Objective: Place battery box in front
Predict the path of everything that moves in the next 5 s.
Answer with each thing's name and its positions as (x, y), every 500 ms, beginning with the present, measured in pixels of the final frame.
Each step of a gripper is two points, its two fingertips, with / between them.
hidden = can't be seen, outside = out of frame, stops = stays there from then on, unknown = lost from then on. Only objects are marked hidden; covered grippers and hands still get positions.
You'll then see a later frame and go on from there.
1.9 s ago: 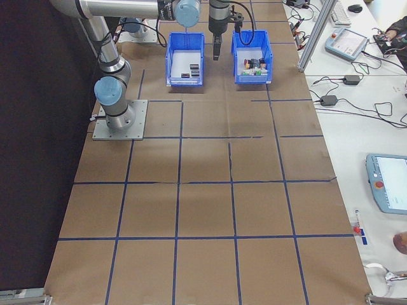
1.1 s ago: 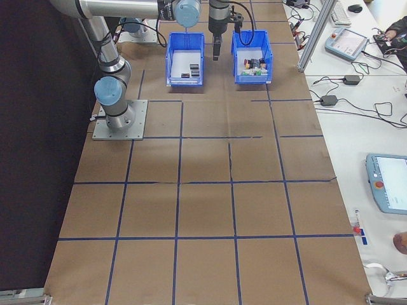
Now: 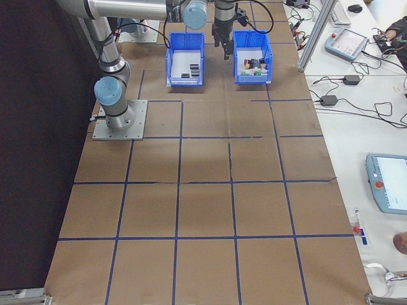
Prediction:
blue bin with black batteries: (185, 59) (185, 59) (185, 59) (185, 59) (185, 59) (185, 59) (185, 59) (185, 59) (185, 59) (186, 58) (193, 45)
blue bin with colorful push buttons: (252, 57) (252, 57) (252, 57) (252, 57) (252, 57) (252, 57) (256, 58) (259, 59) (261, 69) (259, 87) (245, 92)
robot's left gripper: outside outside/(189, 3) (159, 10)/(175, 13) (157, 24)/(173, 26) (161, 34)/(176, 34) (163, 40)/(178, 41) (159, 44)/(174, 45) (160, 48)/(175, 49) (164, 53)/(170, 53) (169, 53)/(169, 53) (175, 48)/(175, 48)
robot's right gripper: (219, 46)/(228, 58) (227, 38)/(243, 45) (230, 32)/(247, 34) (226, 33)/(242, 33) (227, 44)/(241, 43) (231, 50)/(238, 49) (236, 48)/(237, 48) (240, 45)/(241, 45) (245, 57)/(245, 57) (237, 79)/(238, 79) (216, 86)/(217, 86)

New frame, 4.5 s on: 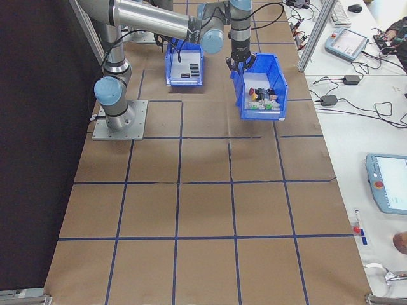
blue bin with black batteries: (185, 59) (192, 47) (200, 34) (213, 26) (233, 22) (254, 40) (258, 50) (255, 55) (253, 60) stops
blue bin with colorful push buttons: (261, 87) (246, 91) (232, 96) (227, 99) (231, 100) (229, 101) (226, 103) (223, 104) (220, 105) (214, 100) (205, 92)
robot's left gripper: (168, 53)/(168, 53) (174, 49)/(174, 49) (182, 32)/(182, 32) (196, 15)/(196, 15) (222, 13)/(222, 13) (240, 33)/(241, 33) (243, 47)/(246, 47) (237, 47)/(251, 47) (238, 39)/(254, 38) (236, 10)/(251, 12) outside
robot's right gripper: (238, 78)/(239, 78) (218, 85)/(219, 85) (204, 87)/(204, 87) (206, 88)/(206, 87) (209, 90)/(210, 90) (208, 91)/(208, 91) (205, 92)/(206, 92) (205, 92)/(206, 92) (202, 95)/(203, 95) (191, 93)/(192, 93) (184, 84)/(185, 84)

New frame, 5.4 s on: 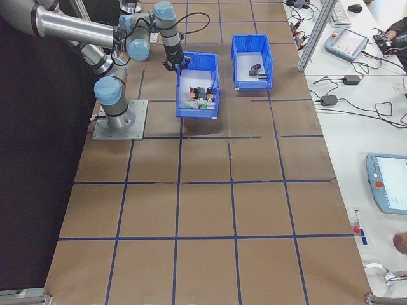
blue bin with colorful push buttons: (198, 85) (195, 80) (193, 75) (196, 70) stops
robot's right gripper: (180, 76)/(181, 76) (175, 68)/(176, 68) (177, 65)/(178, 65) (180, 60)/(180, 60) (182, 58)/(183, 58) (173, 57)/(188, 54) (173, 57)/(188, 54) (175, 52)/(190, 49) (184, 43)/(199, 45) (204, 37)/(214, 47) (217, 37)/(222, 49)

